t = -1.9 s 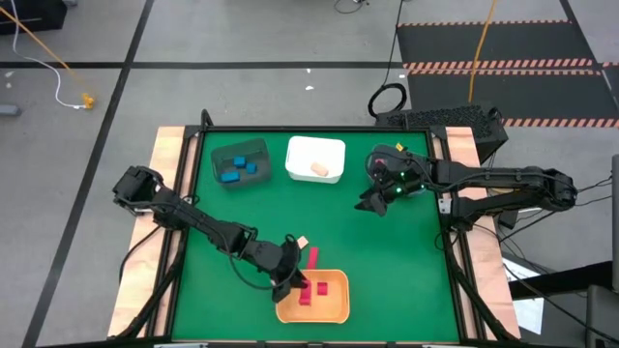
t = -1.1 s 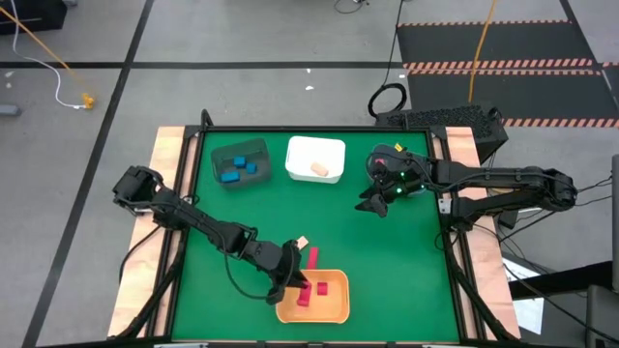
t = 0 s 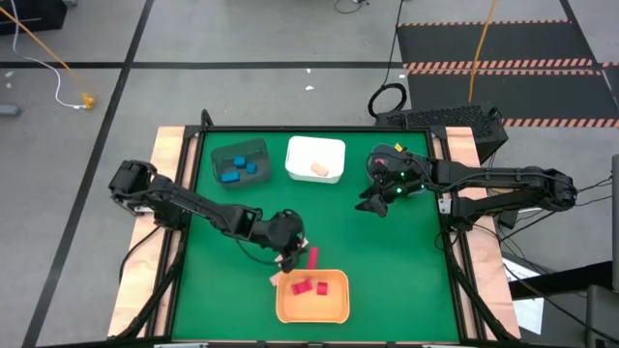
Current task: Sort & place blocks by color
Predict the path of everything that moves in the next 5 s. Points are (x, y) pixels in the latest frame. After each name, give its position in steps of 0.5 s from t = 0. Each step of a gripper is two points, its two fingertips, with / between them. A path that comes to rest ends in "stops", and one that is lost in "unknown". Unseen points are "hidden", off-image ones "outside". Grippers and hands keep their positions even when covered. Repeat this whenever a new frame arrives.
long wooden block: (291, 251) (291, 251) (291, 251) (291, 251) (290, 250) (296, 239) (310, 182) (307, 149) (305, 152) (304, 160) (304, 160)
robot's left gripper: (304, 243)/(307, 251) (293, 236)/(301, 243) (293, 237)/(303, 246) (295, 238)/(303, 250) (299, 237)/(304, 246) (306, 228)/(311, 234) (320, 170)/(326, 176) (312, 137)/(319, 142) (307, 139)/(316, 143) (321, 159)/(328, 163) (312, 227)/(316, 234)

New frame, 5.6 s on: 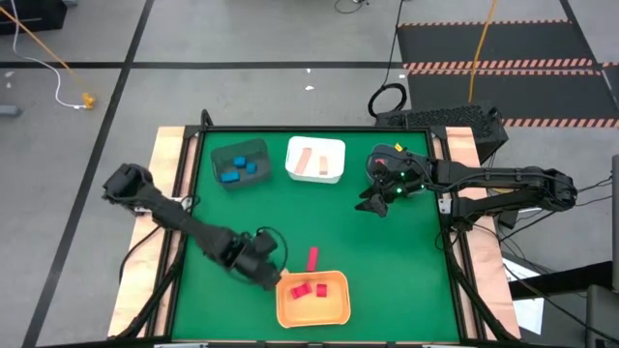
wooden cylinder block: (280, 276) (279, 275) (279, 275) (279, 274) (277, 267) (295, 225) (320, 196) (323, 175) (326, 172) (327, 178) (324, 179)
robot's left gripper: (269, 259)/(277, 269) (262, 268)/(269, 283) (274, 271)/(281, 286) (274, 270)/(279, 280) (272, 265)/(276, 272) (292, 224)/(296, 232) (318, 195)/(322, 203) (319, 175)/(324, 182) (323, 170)/(326, 178) (325, 174)/(326, 183) (322, 174)/(324, 183)
robot's right gripper: (355, 208)/(359, 198) (355, 208)/(359, 198) (355, 208)/(359, 198) (355, 208)/(359, 198) (355, 208)/(359, 198) (355, 208)/(359, 198) (344, 184)/(349, 180) (344, 155)/(344, 152) (344, 156)/(345, 152) (333, 165)/(337, 166) (322, 173)/(324, 174)

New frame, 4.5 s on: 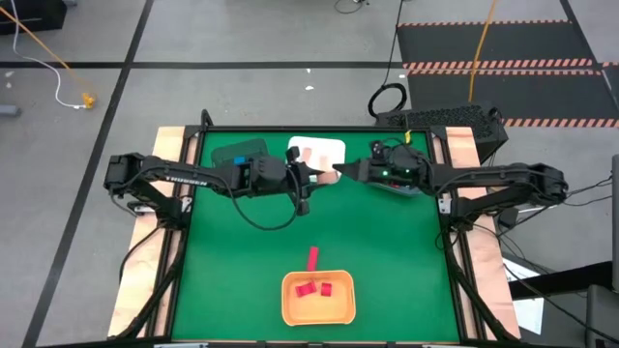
wooden cylinder block: (327, 178) (324, 179) (323, 179) (322, 179) (321, 180) (320, 181) (322, 179) (333, 164) (338, 158) (336, 162) (334, 167)
robot's left gripper: (325, 174)/(326, 183) (322, 174)/(324, 183) (320, 175)/(322, 184) (320, 173)/(321, 182) (319, 175)/(320, 184) (318, 176)/(320, 184) (319, 173)/(321, 184) (314, 157)/(323, 177) (314, 159)/(323, 174) (314, 160)/(323, 174) (300, 196)/(303, 212)
robot's right gripper: (333, 165)/(337, 166) (322, 173)/(324, 174) (317, 174)/(320, 177) (317, 177)/(319, 177) (317, 177)/(319, 178) (318, 180)/(320, 181) (320, 181)/(321, 181) (332, 163)/(333, 163) (330, 152)/(332, 152) (326, 147)/(329, 146) (327, 171)/(329, 164)

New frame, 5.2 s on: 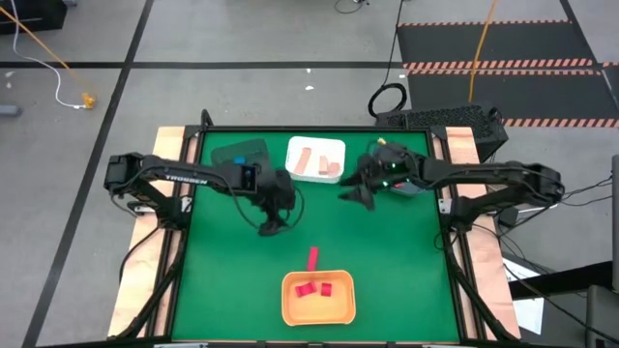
long red block: (312, 259) (312, 259) (312, 259) (312, 259) (312, 259) (312, 259) (312, 259) hidden (296, 257) (305, 249) (317, 232)
robot's left gripper: (291, 209)/(289, 225) (292, 213)/(302, 222) (297, 240)/(310, 244) (306, 258)/(320, 258) (309, 245)/(322, 250) (310, 244)/(322, 251) (312, 250)/(325, 257) (307, 251)/(320, 259) (287, 246)/(295, 251) (300, 240)/(305, 244) (321, 225)/(325, 229)
robot's right gripper: (337, 196)/(338, 185) (357, 208)/(362, 197) (366, 213)/(367, 199) (357, 222)/(354, 207) (354, 235)/(350, 220) (354, 235)/(349, 220) (353, 234)/(350, 219) (353, 234)/(349, 219) (353, 234)/(350, 219) (352, 234)/(349, 219) (337, 223)/(338, 210)

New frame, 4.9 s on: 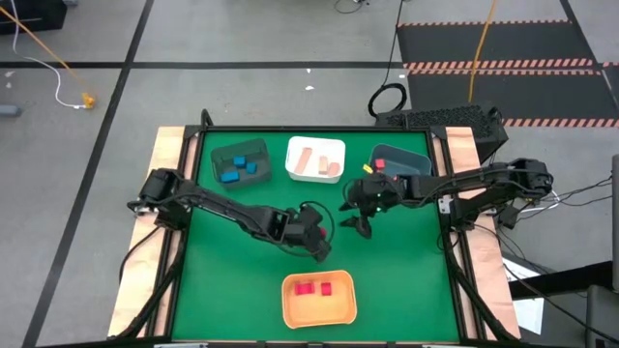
long red block: (316, 238) (318, 209) (317, 189) (320, 179) (325, 177) (326, 175) (326, 174) (328, 184) (330, 213) (336, 257) (332, 286)
robot's left gripper: (320, 230)/(325, 235) (321, 205)/(326, 210) (317, 177)/(322, 180) (319, 171)/(325, 172) (323, 168)/(328, 169) (325, 167)/(330, 168) (326, 164)/(331, 166) (325, 169)/(334, 173) (317, 160)/(332, 168) (280, 151)/(295, 157) (275, 165)/(289, 173)
robot's right gripper: (339, 225)/(339, 211) (335, 233)/(338, 223) (324, 215)/(325, 203) (326, 194)/(332, 183) (325, 184)/(334, 172) (325, 184)/(332, 173) (325, 184)/(327, 180) (324, 189)/(325, 188) (330, 213)/(330, 211) (346, 267)/(346, 266) (337, 295)/(336, 293)

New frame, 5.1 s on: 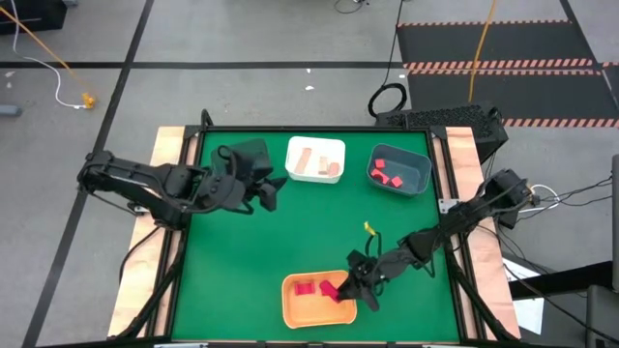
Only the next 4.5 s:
long red block: (331, 292) (330, 312) stops
robot's left gripper: (275, 168)/(289, 177) (273, 177)/(285, 187) (242, 164)/(254, 175) (205, 146)/(218, 154) (208, 160)/(222, 166) (246, 189)/(256, 197) (257, 191)/(263, 201) (255, 193)/(259, 202) (253, 197)/(257, 206) (253, 199)/(257, 207)
robot's right gripper: (336, 297)/(336, 295) (341, 302)/(338, 292) (358, 256)/(356, 244) (376, 229)/(377, 217) (383, 222)/(385, 212) (384, 221)/(386, 212) (382, 220)/(384, 212) (378, 223)/(380, 216) stops

